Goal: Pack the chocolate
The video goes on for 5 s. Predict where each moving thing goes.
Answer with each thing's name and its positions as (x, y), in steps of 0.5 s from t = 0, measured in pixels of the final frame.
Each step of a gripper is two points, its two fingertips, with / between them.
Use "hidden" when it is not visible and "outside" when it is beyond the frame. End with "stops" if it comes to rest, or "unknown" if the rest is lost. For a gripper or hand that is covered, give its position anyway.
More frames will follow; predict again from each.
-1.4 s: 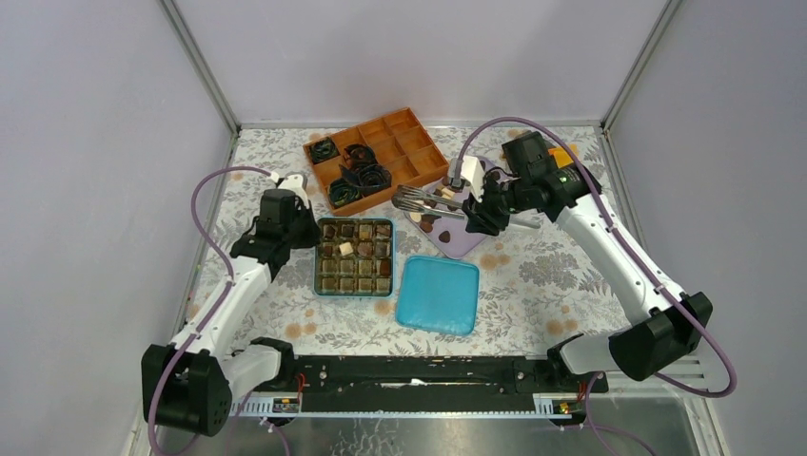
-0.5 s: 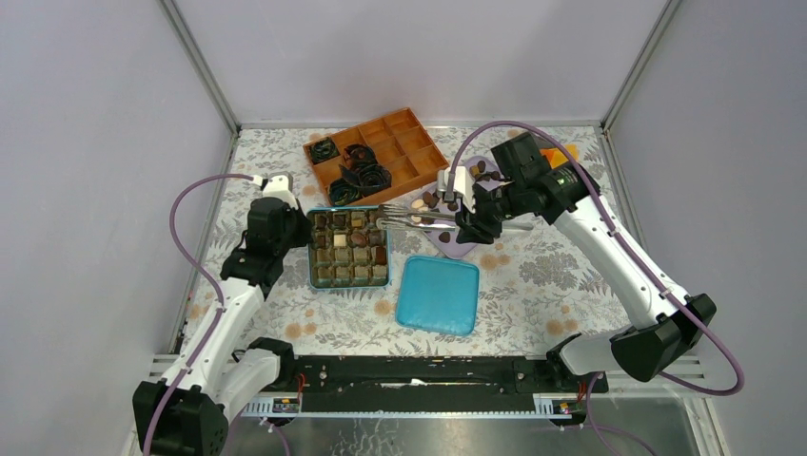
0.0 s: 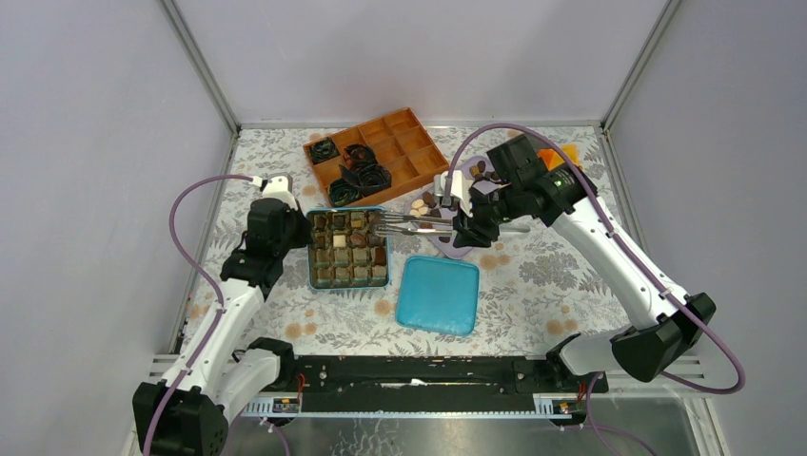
teal compartment box: (348, 248) (349, 249) (350, 249) (351, 254) (353, 258) (353, 261) (354, 263) stops
metal tongs: (449, 227) (442, 238) (435, 249) (424, 258) (414, 256) (409, 255) (409, 252) (448, 229) (483, 212) (489, 213) (493, 215)
brown chocolate: (378, 223) (373, 238) (369, 253) (363, 266) (364, 266) hidden hidden hidden hidden hidden hidden
robot's left gripper: (309, 222)/(309, 222) (308, 222)/(308, 222) (307, 219)/(307, 219) (314, 228)/(314, 228) (316, 233)/(316, 233) (316, 235)/(316, 235) (316, 236)/(317, 236) (319, 242)/(319, 242) (316, 241)/(325, 239) (296, 221)/(329, 217) (293, 219)/(327, 219)
robot's right gripper: (454, 244)/(453, 231) (453, 247)/(452, 234) (450, 256)/(449, 243) (435, 266)/(433, 253) (428, 264)/(426, 252) (425, 265)/(423, 252) (420, 265)/(418, 248) (454, 233)/(457, 218) (489, 235)/(497, 224) (496, 236)/(504, 226) (496, 232)/(504, 223)

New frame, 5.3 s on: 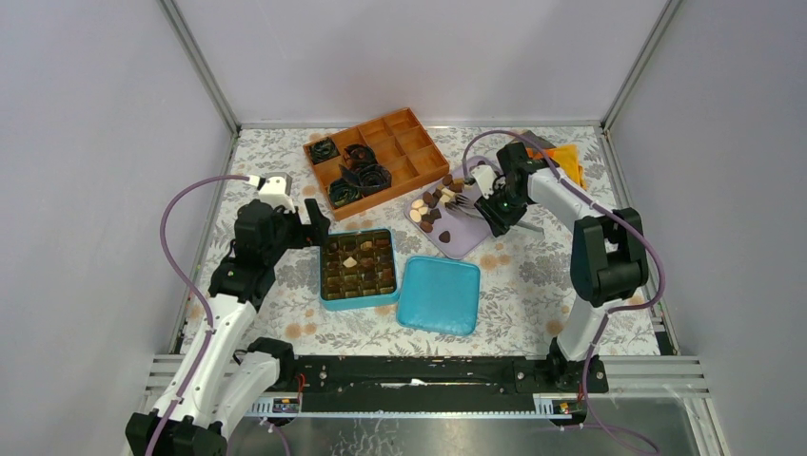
teal compartment box: (358, 268) (358, 268) (358, 268) (358, 268) (358, 268) (358, 268) (356, 264) (352, 253) (354, 254) (356, 259) (358, 268)
metal tongs: (493, 217) (493, 215) (493, 215) (493, 215) (493, 215) (492, 214) (491, 211) (489, 207) (488, 208) (455, 237) (417, 258)
small brown chocolate: (453, 204) (453, 204) (451, 203) (449, 202) (448, 200) (444, 196) (439, 191) (434, 184) (429, 186) (393, 232) (356, 266)
robot's left gripper: (294, 219)/(328, 219) (295, 220)/(329, 220) (296, 220)/(329, 220) (301, 226)/(330, 225) (312, 244)/(327, 242) (320, 243)/(323, 243) (321, 240)/(321, 240) (315, 225)/(315, 225) (316, 222)/(316, 222) (321, 230)/(321, 230) (323, 239)/(323, 239)
robot's right gripper: (495, 235)/(503, 226) (497, 235)/(504, 227) (500, 231)/(507, 223) (498, 231)/(504, 224) (496, 233)/(502, 225) (495, 230)/(501, 222) (492, 231)/(498, 223) (489, 225)/(495, 216) (489, 226)/(494, 216) (462, 252)/(463, 240) (424, 269)/(422, 257)

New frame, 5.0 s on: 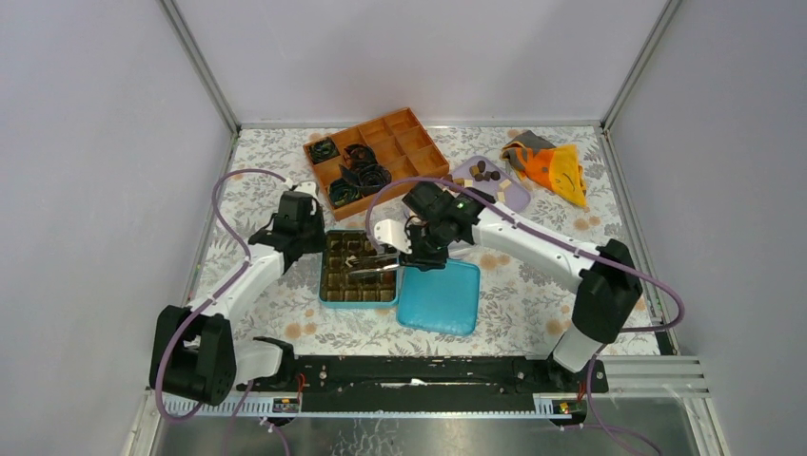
metal tongs: (415, 260) (410, 261) (405, 263) (433, 256) (472, 246) (497, 241) stops
robot's left gripper: (323, 239)/(323, 239) (323, 245)/(324, 245) (321, 242)/(327, 241) (300, 227)/(326, 223) (302, 218)/(335, 217) (313, 221)/(344, 223) stops
robot's right gripper: (423, 269)/(421, 257) (416, 273)/(415, 261) (415, 274)/(414, 262) (414, 274)/(413, 259) (474, 230)/(479, 217) (499, 257)/(505, 246) stops

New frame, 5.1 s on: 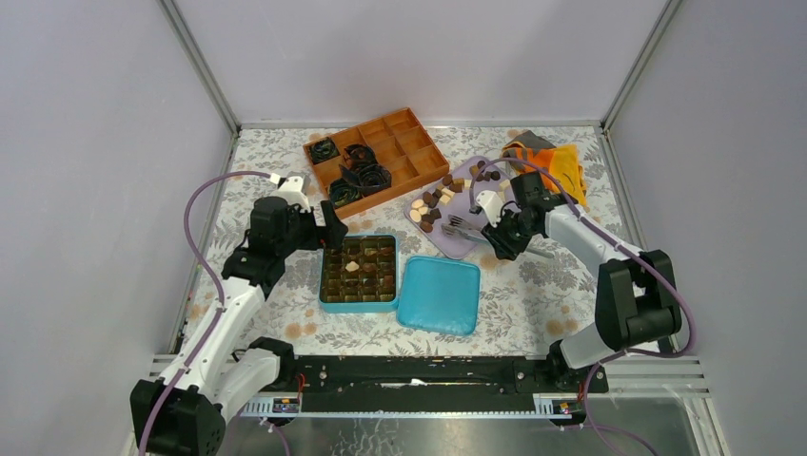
teal compartment box: (358, 273) (358, 273) (358, 273) (358, 273) (359, 274) (358, 276) (356, 264) (352, 254) (353, 256) (357, 270) (356, 276)
metal tongs: (497, 241) (495, 238) (491, 236) (489, 236) (488, 236) (487, 236) (477, 238) (471, 237) (457, 247) (408, 267) (390, 265)
dark chocolate: (449, 227) (445, 222) (440, 218) (437, 216) (436, 215) (434, 215) (418, 221) (408, 222) (393, 239) (344, 282) hidden
robot's left gripper: (315, 226)/(346, 226) (314, 229)/(343, 228) (318, 244)/(339, 243) (324, 247)/(329, 246) (325, 245)/(330, 244) (329, 249)/(329, 249) (324, 238)/(324, 238) (316, 224)/(316, 224) (320, 227)/(320, 227) (324, 244)/(324, 244) (321, 248)/(326, 247)
robot's right gripper: (498, 256)/(504, 247) (496, 253)/(501, 243) (492, 252)/(497, 242) (491, 254)/(495, 244) (489, 253)/(494, 243) (488, 253)/(493, 244) (477, 263)/(480, 252) (475, 253)/(477, 241) (462, 263)/(463, 249) (413, 278)/(411, 266) (395, 274)/(393, 262)

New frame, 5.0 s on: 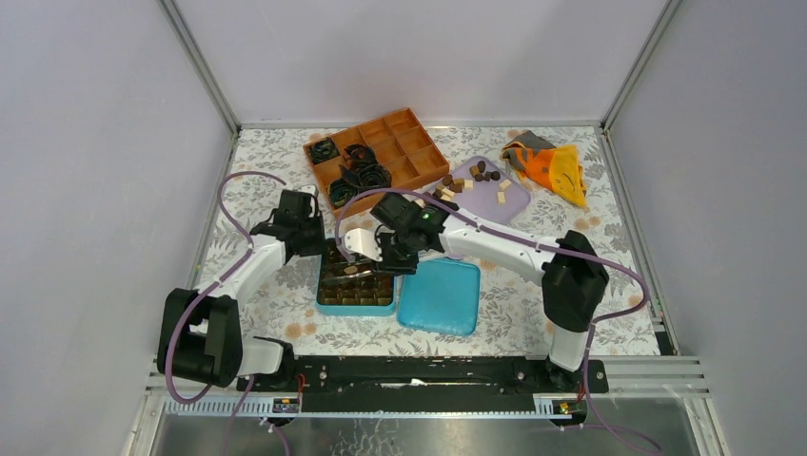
metal tongs: (390, 265) (388, 266) (387, 266) (388, 267) (450, 226) (518, 220) (531, 223) (532, 222) (531, 221) (529, 222) (512, 227)
white rectangular chocolate: (501, 196) (501, 196) (501, 196) (501, 196) hidden (501, 196) (501, 196) (501, 196) (501, 196) (494, 195) (467, 198)
robot's left gripper: (321, 248)/(326, 247) (312, 239)/(323, 237) (297, 224)/(314, 221) (283, 221)/(317, 215) (285, 220)/(319, 215) (293, 220)/(327, 218) stops
robot's right gripper: (395, 274)/(393, 262) (393, 277)/(391, 265) (391, 276)/(390, 262) (395, 278)/(393, 263) (454, 244)/(457, 229) (518, 236)/(529, 227) (528, 240)/(540, 233) (527, 238)/(539, 233) (528, 237)/(536, 234) (525, 236)/(533, 232) (510, 239)/(516, 233)

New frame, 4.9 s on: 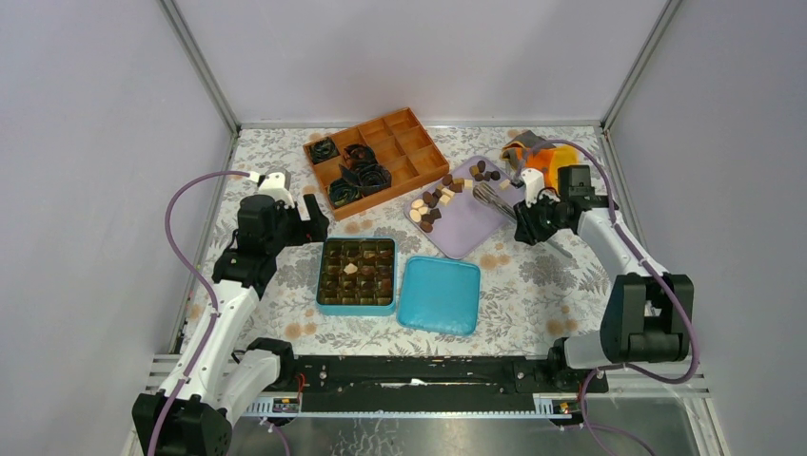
metal tongs: (521, 222) (488, 239) (457, 268) (442, 275) (439, 275) (439, 274) (446, 264) (472, 232) (494, 222) (517, 212) (514, 206)
white rectangular chocolate: (479, 190) (433, 217) (395, 278) (382, 292) (381, 292) (381, 293) stops
robot's right gripper: (516, 237)/(522, 232) (494, 250)/(497, 242) (464, 287)/(462, 276) (448, 284)/(445, 275) (446, 285)/(444, 275) (447, 286)/(444, 274) (444, 285)/(441, 273) (475, 247)/(479, 235) (509, 236)/(517, 228) (512, 228)/(520, 221) (509, 225)/(518, 218)

